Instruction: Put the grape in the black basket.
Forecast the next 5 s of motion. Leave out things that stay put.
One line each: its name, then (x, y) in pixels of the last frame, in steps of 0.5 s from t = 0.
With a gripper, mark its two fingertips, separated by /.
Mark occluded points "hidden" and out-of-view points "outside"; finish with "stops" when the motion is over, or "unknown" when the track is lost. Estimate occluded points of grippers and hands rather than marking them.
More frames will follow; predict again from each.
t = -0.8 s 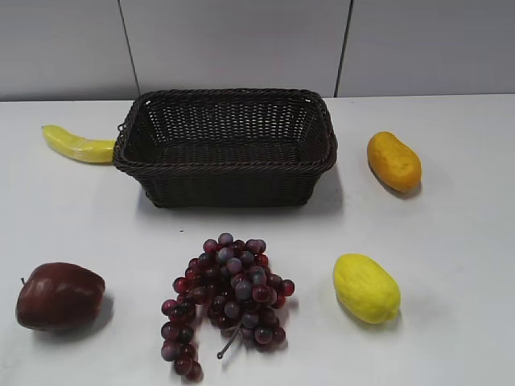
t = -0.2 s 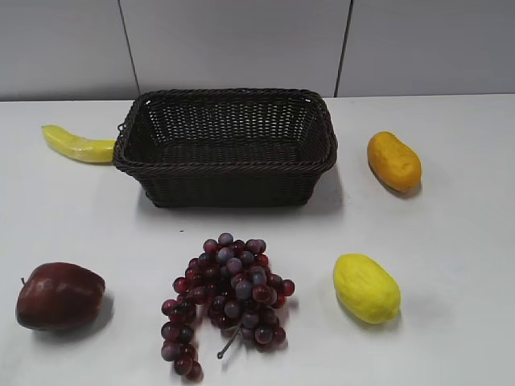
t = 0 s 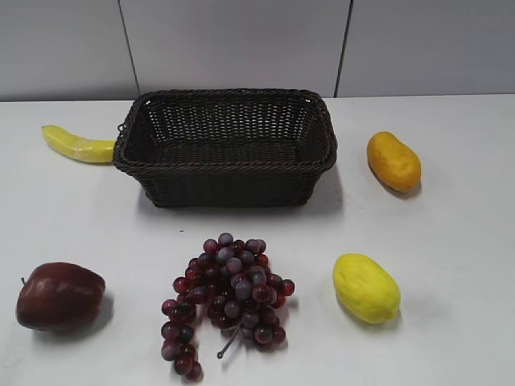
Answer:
bunch of purple grapes: (227, 301) (227, 301) (227, 301) (227, 301) (227, 301) (227, 301) (226, 304) (224, 306) (223, 275) (223, 146) (210, 74)
robot's right gripper: outside outside outside (444, 197)/(481, 186) (323, 224)/(354, 211) (229, 272)/(260, 251) (236, 301)/(268, 274) (235, 309)/(266, 283) (243, 270)/(257, 258) (208, 92)/(219, 85) outside

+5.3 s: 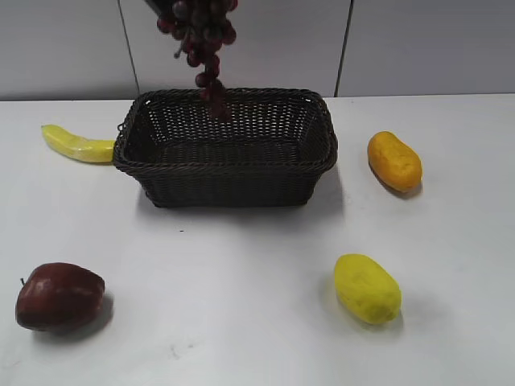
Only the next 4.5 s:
bunch of purple grapes: (201, 39) (204, 113) (210, 142) stops
robot's right gripper: outside (186, 110)/(206, 90) (241, 113)/(276, 82) (355, 80)/(398, 62) (465, 3)/outside outside outside outside outside outside

